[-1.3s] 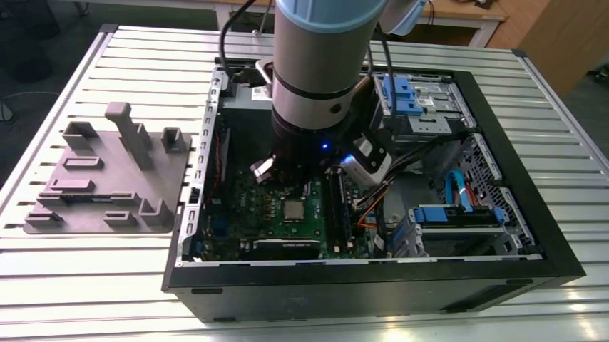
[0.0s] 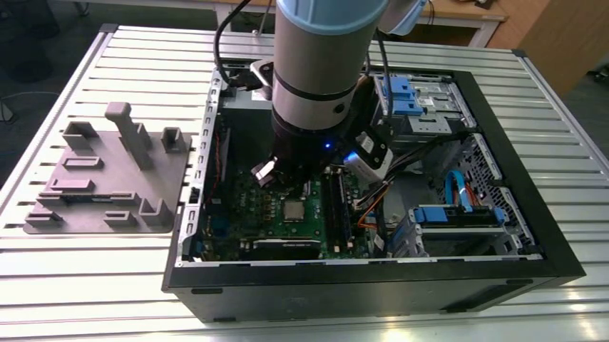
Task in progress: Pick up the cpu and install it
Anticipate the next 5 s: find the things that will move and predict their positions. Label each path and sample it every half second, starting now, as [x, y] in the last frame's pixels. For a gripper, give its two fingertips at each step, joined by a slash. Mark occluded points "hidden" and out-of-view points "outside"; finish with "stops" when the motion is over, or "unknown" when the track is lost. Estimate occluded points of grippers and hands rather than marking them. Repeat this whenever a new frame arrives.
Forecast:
gripper: [298, 195]/[298, 195] [298, 195]/[297, 196] [298, 187]/[298, 188] [296, 186]/[296, 186] [295, 188]/[295, 188] [303, 186]/[303, 186] [313, 184]/[313, 184] [315, 184]/[315, 185] [315, 185]/[315, 185] [315, 185]/[315, 185] [314, 179]/[314, 180]

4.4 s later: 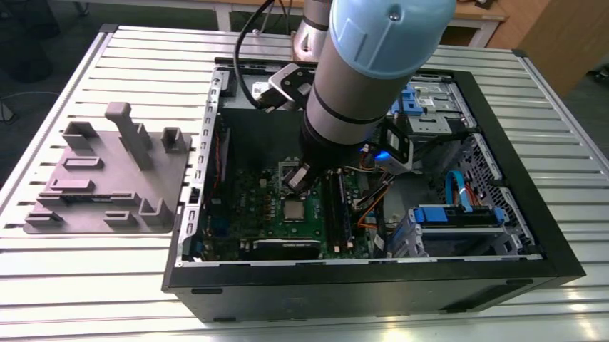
gripper: [315, 185]/[315, 185] [314, 180]/[314, 180] [313, 181]/[313, 181] [317, 180]/[317, 180] [320, 176]/[320, 176] stops

